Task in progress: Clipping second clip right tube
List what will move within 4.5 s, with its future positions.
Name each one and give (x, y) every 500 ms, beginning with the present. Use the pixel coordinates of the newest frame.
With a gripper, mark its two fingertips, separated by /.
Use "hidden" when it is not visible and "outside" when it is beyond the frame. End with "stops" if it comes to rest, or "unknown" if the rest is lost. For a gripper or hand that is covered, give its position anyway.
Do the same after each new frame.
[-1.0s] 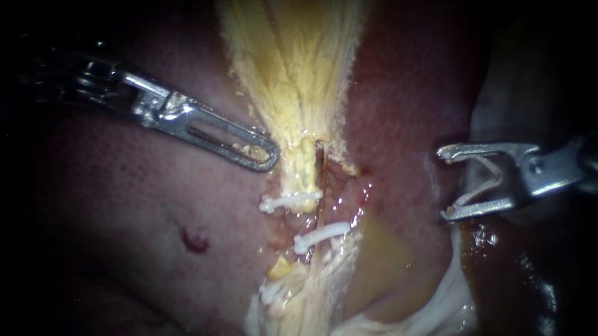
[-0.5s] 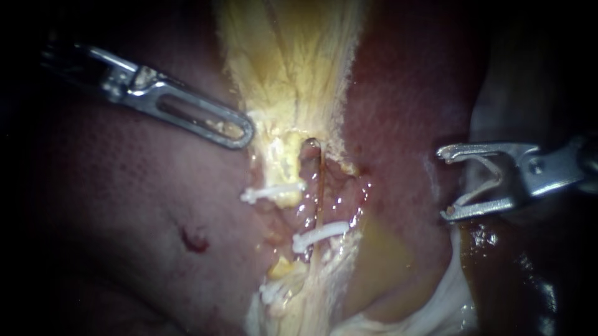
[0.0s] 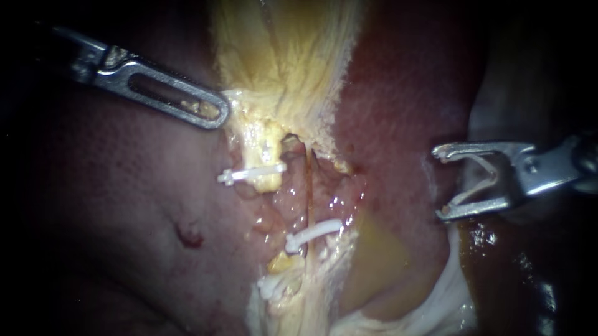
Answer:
white surgical clip: (470, 181) (423, 194) (377, 206) (349, 214) (334, 218) (319, 223) (314, 236) (315, 244) stops
right gripper: (434, 151)/(437, 215) (390, 169)/(392, 226) (346, 187)/(346, 237) (318, 198)/(319, 244) (302, 204)/(304, 249) (285, 210)/(290, 253) (277, 221)/(286, 266) (277, 230)/(289, 273) (281, 238)/(290, 264) (279, 245)/(283, 254)

